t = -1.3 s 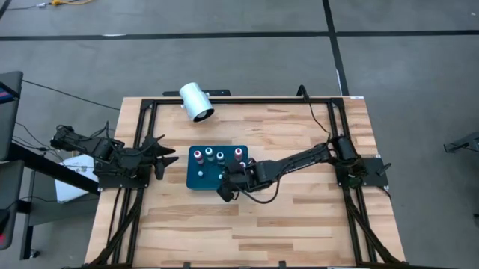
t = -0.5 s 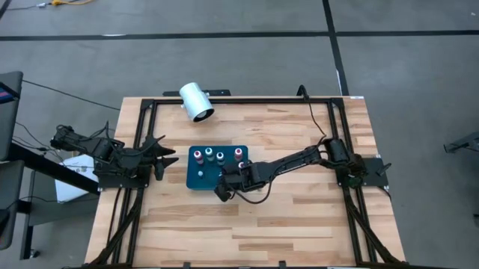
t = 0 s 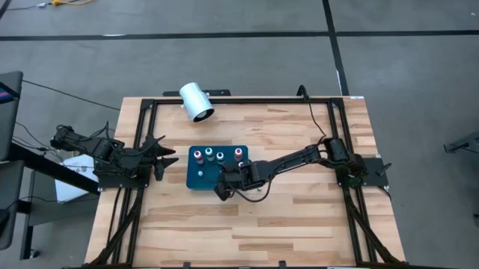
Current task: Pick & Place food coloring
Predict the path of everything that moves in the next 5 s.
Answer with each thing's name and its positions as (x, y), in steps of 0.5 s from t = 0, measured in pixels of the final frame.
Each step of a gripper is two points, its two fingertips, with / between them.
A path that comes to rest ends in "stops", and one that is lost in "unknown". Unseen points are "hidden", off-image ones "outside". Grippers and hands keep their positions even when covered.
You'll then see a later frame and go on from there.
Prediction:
robot's left gripper: (176, 152)/(179, 159) (176, 152)/(179, 159) (176, 155)/(179, 162) (177, 155)/(179, 162) (178, 154)/(180, 161) (169, 147)/(169, 155) (175, 153)/(174, 160) stops
robot's right gripper: (226, 180)/(230, 176) (222, 180)/(226, 176) (244, 182)/(247, 177) (262, 192)/(264, 187) (262, 187)/(264, 182) (269, 184)/(271, 180) (264, 181)/(266, 177) (260, 190)/(264, 180) (259, 194)/(263, 183) stops

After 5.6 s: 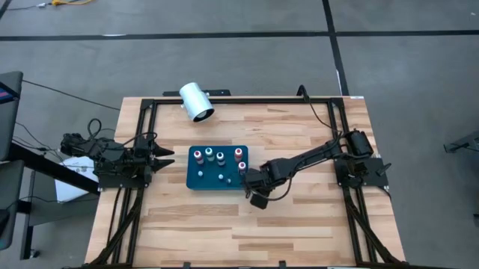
robot's right gripper: (261, 190)/(262, 187) (257, 190)/(258, 188) (243, 180)/(244, 178) (236, 177)/(236, 177) (235, 173)/(235, 173) (220, 163)/(220, 163) (239, 152)/(239, 151) (270, 150)/(270, 150) (289, 147)/(289, 147) (287, 149)/(287, 149) (284, 144)/(284, 144)

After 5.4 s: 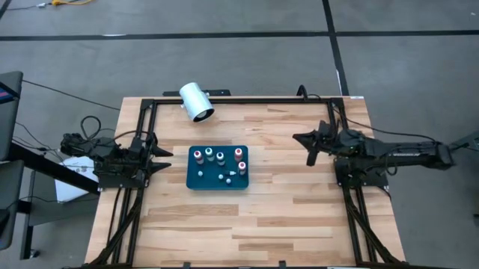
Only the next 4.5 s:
robot's left gripper: (173, 155)/(171, 164) (177, 155)/(176, 163) (184, 162)/(182, 171) stops
robot's right gripper: (292, 136)/(292, 136) (308, 134)/(308, 134) (304, 142)/(304, 142) (304, 147)/(304, 147) stops

